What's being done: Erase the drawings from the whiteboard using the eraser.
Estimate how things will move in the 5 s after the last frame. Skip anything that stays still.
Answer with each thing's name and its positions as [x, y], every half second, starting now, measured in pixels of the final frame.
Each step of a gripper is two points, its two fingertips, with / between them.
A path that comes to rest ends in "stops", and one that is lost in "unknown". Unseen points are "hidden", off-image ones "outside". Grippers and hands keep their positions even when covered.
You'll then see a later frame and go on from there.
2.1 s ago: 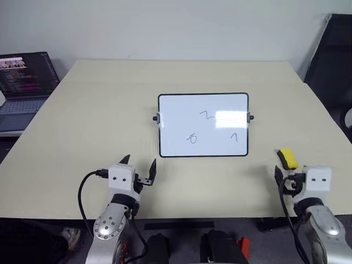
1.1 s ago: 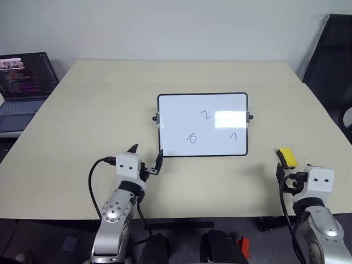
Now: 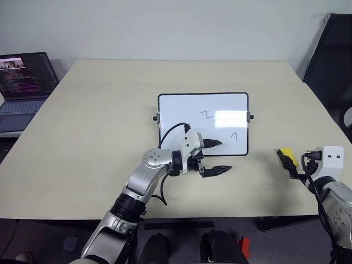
yellow and black eraser: [287, 158] [287, 158] [288, 158] [289, 156] [277, 143] [244, 128] [237, 140] [249, 158] [259, 146] [250, 132] [213, 103]
left gripper: [222, 143]/[232, 167] [224, 145]/[233, 169] [222, 144]/[231, 169] [220, 142]/[229, 167] [210, 134]/[221, 156] [203, 129]/[214, 149] [203, 128]/[214, 148] [201, 127]/[213, 147] [198, 127]/[210, 147] [191, 124]/[204, 143] [178, 114]/[193, 133]
right gripper: [281, 156]/[306, 151] [274, 155]/[296, 149] [277, 155]/[295, 150] [282, 154]/[295, 151] [270, 142]/[283, 139] [238, 129]/[250, 124] [231, 141]/[243, 136] [244, 161]/[255, 155] [253, 148]/[264, 143] [244, 134]/[256, 129] [208, 106]/[219, 101]

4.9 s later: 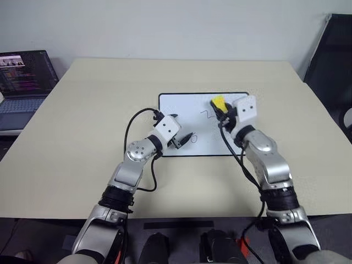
yellow and black eraser: [219, 106] [215, 113] [216, 125] [215, 113] [203, 123] [216, 102] [215, 115] [212, 124] [197, 128] [192, 132] [186, 136]
left gripper: [178, 115]/[193, 133] [179, 115]/[194, 133] [180, 117]/[196, 133] [182, 116]/[197, 133] [181, 116]/[195, 133] [180, 117]/[195, 134] [178, 127]/[194, 144] [163, 149]/[181, 164] [165, 145]/[184, 161] [161, 149]/[180, 165] [157, 152]/[176, 168]
right gripper: [214, 107]/[225, 103] [210, 116]/[220, 110] [212, 129]/[222, 122] [212, 117]/[221, 110] [199, 127]/[208, 119] [212, 106]/[222, 99] [211, 119]/[221, 112] [208, 127]/[218, 120] [194, 131]/[203, 124] [189, 136]/[197, 128] [184, 140]/[192, 133]

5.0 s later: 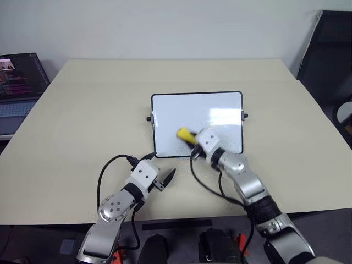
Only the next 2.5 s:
yellow and black eraser: [186, 136] [201, 124] [257, 120] [288, 150] [285, 156] [284, 159]
left gripper: [157, 152]/[176, 168] [156, 150]/[175, 166] [187, 141]/[203, 163] [199, 148]/[205, 174] [198, 152]/[203, 179] [198, 153]/[202, 180]
right gripper: [184, 140]/[192, 133] [196, 127]/[206, 120] [251, 122]/[263, 117] [282, 150]/[294, 146] [276, 155]/[292, 149] [272, 156]/[292, 149]

